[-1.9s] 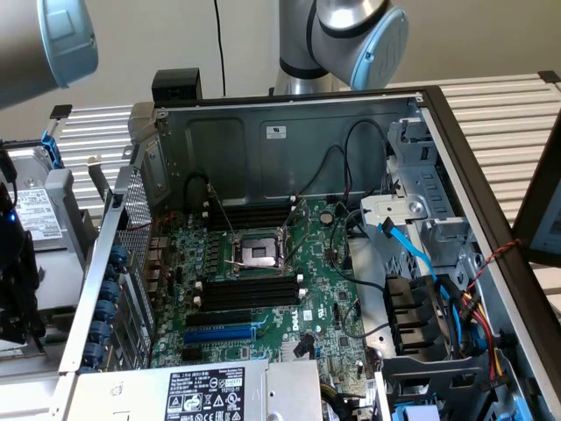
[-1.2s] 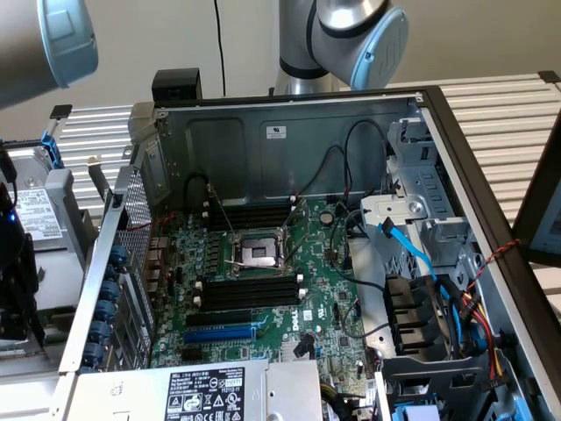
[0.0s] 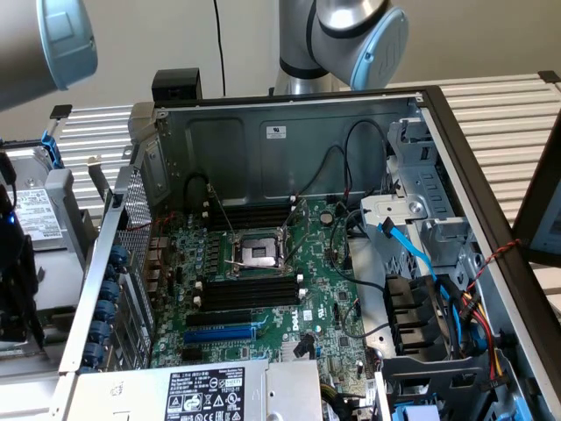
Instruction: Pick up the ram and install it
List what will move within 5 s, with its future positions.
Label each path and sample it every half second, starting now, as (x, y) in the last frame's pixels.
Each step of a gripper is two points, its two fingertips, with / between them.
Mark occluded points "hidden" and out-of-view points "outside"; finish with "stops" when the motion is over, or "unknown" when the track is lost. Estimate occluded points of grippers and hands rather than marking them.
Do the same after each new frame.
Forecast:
green RAM stick: (18, 350) (18, 351) (17, 352) (16, 354) (15, 353) (12, 347) (6, 337) (4, 323) (1, 308) (0, 290) (0, 270)
black robot gripper: (40, 347)/(39, 340) (40, 349)/(38, 342) (39, 350)/(38, 343) (39, 350)/(38, 344) (39, 349)/(37, 343) (35, 342)/(34, 336) (29, 332)/(28, 326) (21, 319)/(20, 313) (13, 305)/(12, 299) (4, 287)/(4, 282) outside

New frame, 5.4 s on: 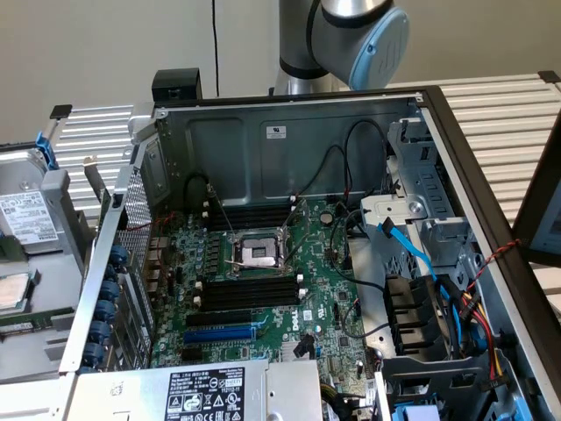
green RAM stick: (0, 254) (0, 240) (0, 230) (0, 229) (0, 218) (0, 198) (0, 180) (5, 175) (19, 172) (36, 168) (54, 164)
black robot gripper: outside outside outside outside outside outside (8, 178)/(8, 173) (23, 174)/(23, 169) (39, 170)/(39, 165) (56, 166)/(56, 161) (75, 162)/(75, 157)

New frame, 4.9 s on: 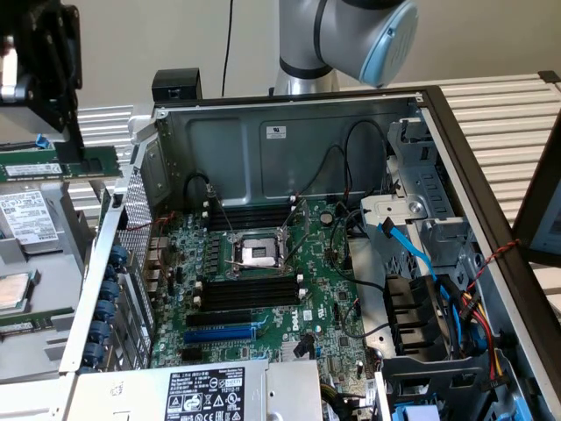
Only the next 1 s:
green RAM stick: (50, 165) (72, 161) (85, 158)
black robot gripper: (71, 163)/(71, 158) (93, 159)/(93, 154) (106, 157)/(106, 152)

